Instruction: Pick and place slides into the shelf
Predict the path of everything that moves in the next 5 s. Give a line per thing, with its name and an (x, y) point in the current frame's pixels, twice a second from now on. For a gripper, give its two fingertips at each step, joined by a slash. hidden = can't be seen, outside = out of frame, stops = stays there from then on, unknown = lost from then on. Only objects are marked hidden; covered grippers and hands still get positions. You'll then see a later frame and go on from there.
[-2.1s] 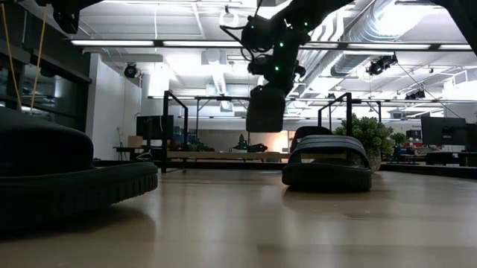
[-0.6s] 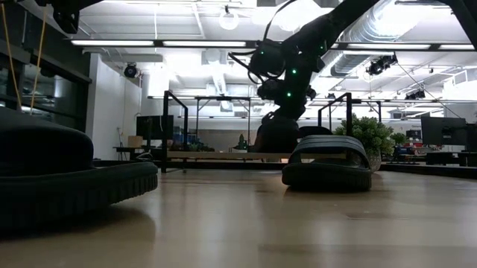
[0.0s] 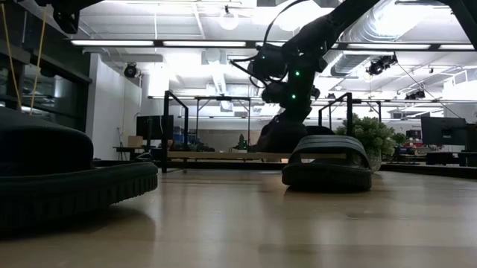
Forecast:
robot's right gripper: (291, 136)/(293, 132) (288, 139)/(293, 133) (284, 135)/(289, 129) (275, 124)/(280, 122) (268, 121)/(272, 123) (268, 117)/(272, 119) (273, 116)/(274, 117) (284, 93)/(286, 94) (317, 57)/(318, 62) (324, 54)/(324, 62) (346, 63)/(342, 68)

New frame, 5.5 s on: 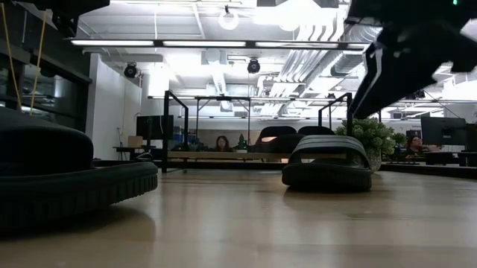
black slide with white stripes: (326, 164) (326, 164) (326, 164) (327, 164) (332, 164) (339, 162) (333, 145) (305, 107) (272, 78) (235, 73) (216, 67)
robot's left gripper: (111, 2)/outside (111, 2)/outside (111, 2)/outside (111, 2)/outside (111, 2)/outside (111, 2)/outside (112, 0)/outside (132, 0)/outside outside/(147, 0) outside outside
robot's right gripper: (356, 117)/(351, 113) (336, 121)/(331, 113) (339, 136)/(333, 122) (346, 152)/(340, 134) (344, 158)/(340, 139) (343, 149)/(342, 148) (337, 119)/(337, 119) (307, 53)/(307, 53) (283, 50)/(283, 50) (237, 46)/(237, 46) (229, 42)/(229, 42)

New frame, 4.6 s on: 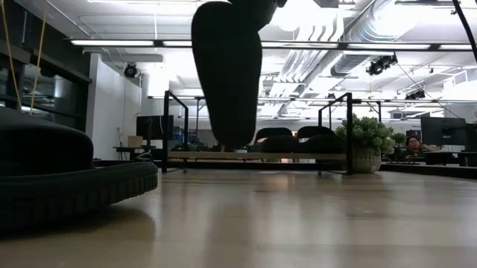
black slide with white stripes: (228, 73) (212, 65) (192, 54) (189, 51) (187, 48) (187, 48) (183, 57) (192, 61) (222, 81) (230, 98) (237, 114)
robot's left gripper: outside outside outside outside (190, 9)/(190, 9) (189, 12)/(189, 13) (186, 20)/(186, 21) (198, 31)/(198, 32) (225, 63)/(225, 65) (234, 83)/(233, 86) (239, 101)/(238, 104)
robot's right gripper: (236, 46)/(236, 46) (222, 39)/(222, 39) (205, 27)/(205, 27) (198, 22)/(198, 22) (199, 22)/(199, 22) (200, 24)/(201, 23) (224, 29)/(231, 20) (275, 10)/(282, 3) (284, 12)/(291, 5) outside outside

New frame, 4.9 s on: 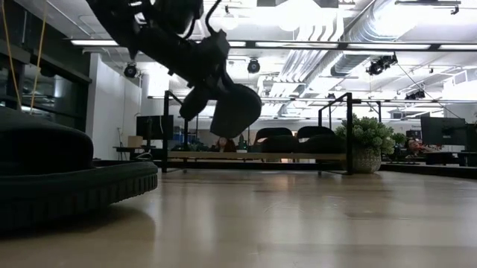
black slide with white stripes: (236, 111) (238, 126) (242, 133) (247, 136) (245, 138) stops
robot's left gripper: (239, 98)/(238, 100) (240, 113)/(240, 115) (243, 126)/(242, 129) (249, 130)/(248, 133) (245, 135)/(244, 138) (242, 135)/(238, 146) (243, 132)/(238, 147) (233, 120)/(229, 136) (212, 83)/(208, 99) (189, 71)/(184, 83) (160, 60)/(153, 63)
robot's right gripper: outside outside outside outside outside outside outside (310, 2)/outside outside outside outside

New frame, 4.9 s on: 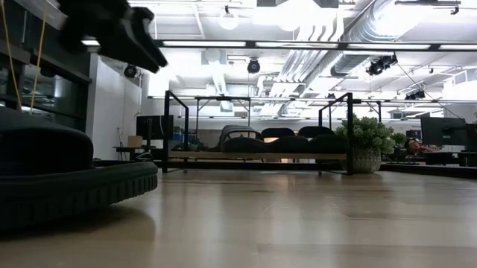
robot's left gripper: (167, 66)/(161, 71) (128, 25)/(114, 28) (103, 10)/(84, 15) (104, 31)/(68, 39) outside/(43, 15) outside (40, 34)/outside (16, 45)/outside (52, 100)/outside (62, 96)/outside (77, 132)/(25, 160)

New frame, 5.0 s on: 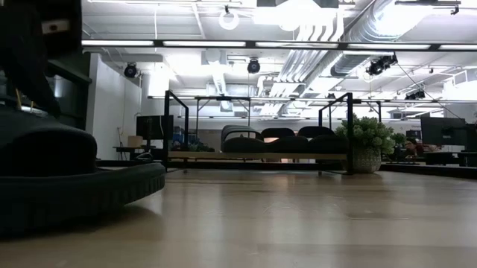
black slide with ridged sole: (65, 173) (74, 134) (83, 95) (99, 63) (126, 41) (152, 19) (178, 4) (203, 0) (208, 0) (215, 0) (224, 0)
robot's left gripper: (77, 132)/(25, 160) (91, 132)/(90, 133) (123, 96)/(123, 96) (145, 36)/(145, 37) (165, 9)/(165, 9) (177, 4)/(177, 4) (199, 5)/(199, 5) outside outside outside outside

